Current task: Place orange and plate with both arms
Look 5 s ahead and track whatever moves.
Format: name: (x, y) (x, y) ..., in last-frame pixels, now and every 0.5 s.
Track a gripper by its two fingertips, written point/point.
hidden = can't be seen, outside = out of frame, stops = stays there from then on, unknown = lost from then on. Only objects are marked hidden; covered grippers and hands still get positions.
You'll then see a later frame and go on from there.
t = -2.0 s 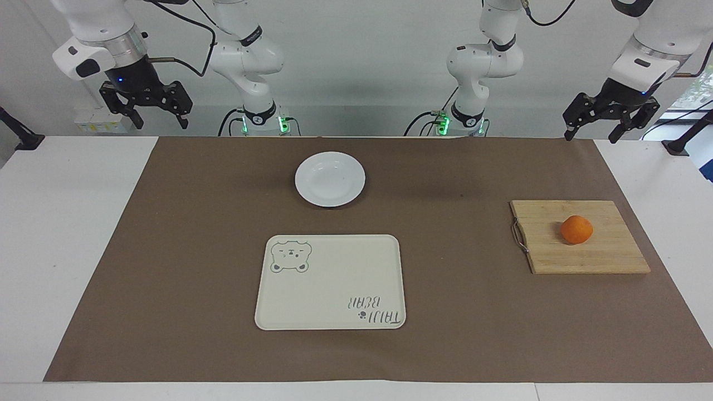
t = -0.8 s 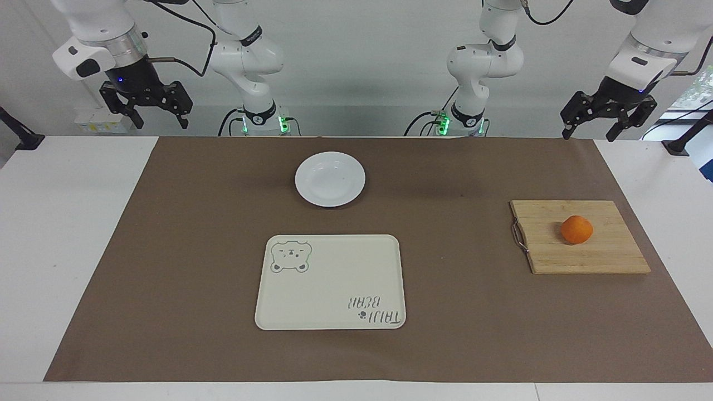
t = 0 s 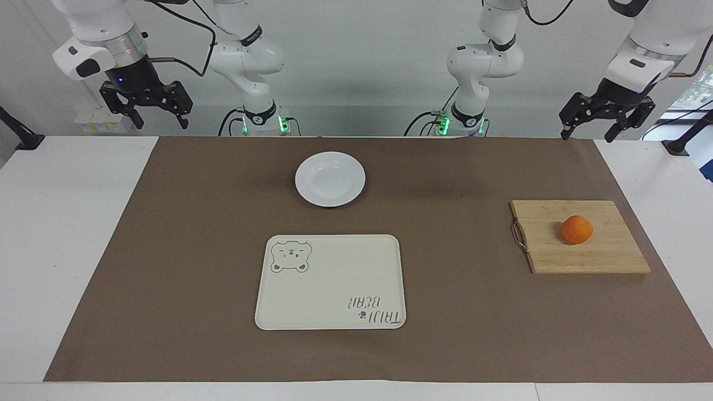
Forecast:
orange: (576, 229) (576, 229) (576, 229) (576, 229) (576, 229) (577, 229) (579, 230) (550, 224) (446, 213) (369, 184) (340, 175)
right gripper: (564, 139)/(608, 141) (568, 145)/(612, 147) (580, 163)/(621, 165) (577, 195)/(615, 197) (570, 220)/(606, 222) (564, 231)/(598, 232) (563, 233)/(595, 233) (535, 224)/(567, 228) (430, 211)/(460, 219) (356, 182)/(382, 190) (328, 173)/(353, 182)

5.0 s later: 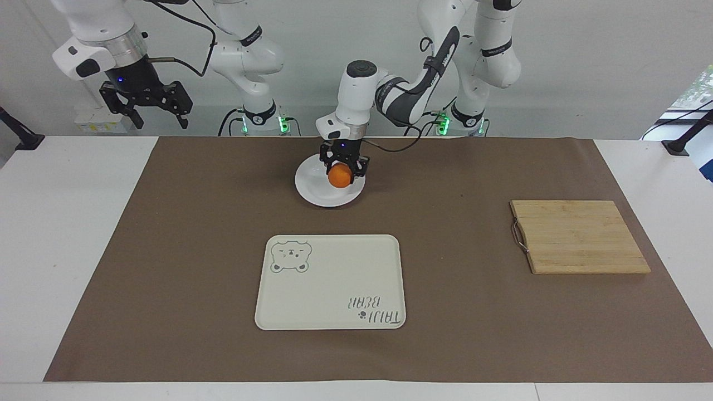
left gripper: (140, 127)/(185, 128) (140, 127)/(185, 128) (140, 127)/(185, 128) (140, 127)/(185, 128) (141, 127)/(186, 128) (161, 137)/(204, 135) (235, 175)/(271, 164) (271, 193)/(299, 178) (291, 194)/(313, 178) (303, 189)/(321, 178) (311, 185)/(316, 182)
right gripper: (328, 173)/(353, 182) (320, 170)/(346, 180) (316, 171)/(344, 181) (341, 175)/(372, 184) (412, 187)/(447, 192) (498, 171)/(538, 174) (546, 151)/(591, 153) (557, 149)/(602, 151) stops

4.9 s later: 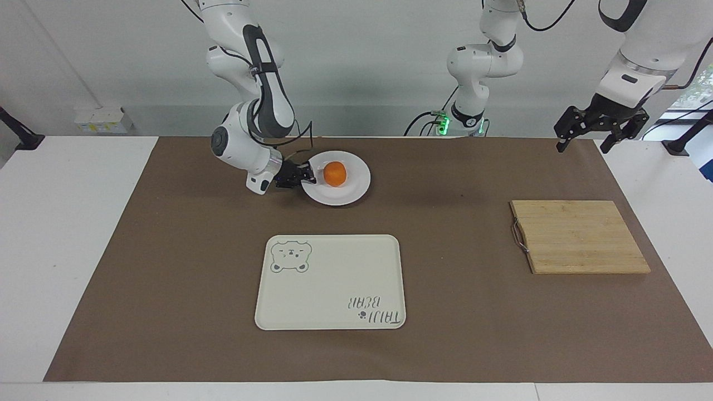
orange: (334, 174) (346, 183) (352, 188) (349, 183) (352, 212) (353, 250) (354, 268) (354, 267) (351, 259) stops
white plate: (335, 178) (337, 181) (339, 190) (339, 199) (337, 227) (336, 261) (336, 278) (338, 279) (336, 271) stops
left gripper: (311, 185)/(316, 182) (310, 186)/(314, 183) (311, 193)/(316, 190) (308, 202)/(314, 199) (305, 226)/(311, 224) (304, 257)/(310, 254) (306, 273)/(311, 269) (307, 273)/(313, 270) (306, 269)/(311, 266) (303, 267)/(312, 263) (278, 264)/(297, 255)

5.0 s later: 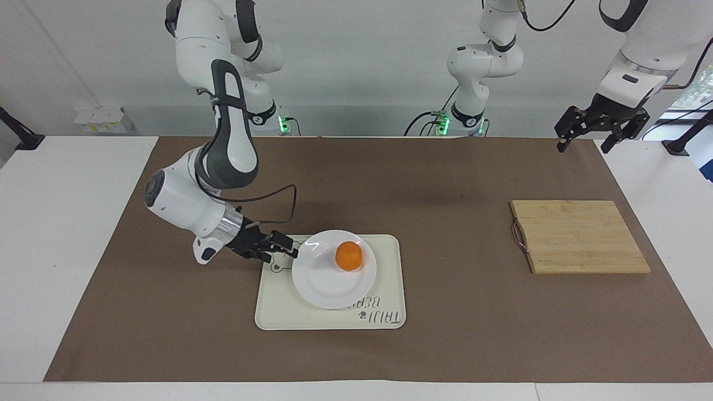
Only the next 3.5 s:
left gripper: (278, 264)/(297, 255) (218, 244)/(254, 241) (172, 210)/(210, 210) (151, 164)/(191, 165) (147, 139)/(188, 141) (147, 127)/(190, 129) stops

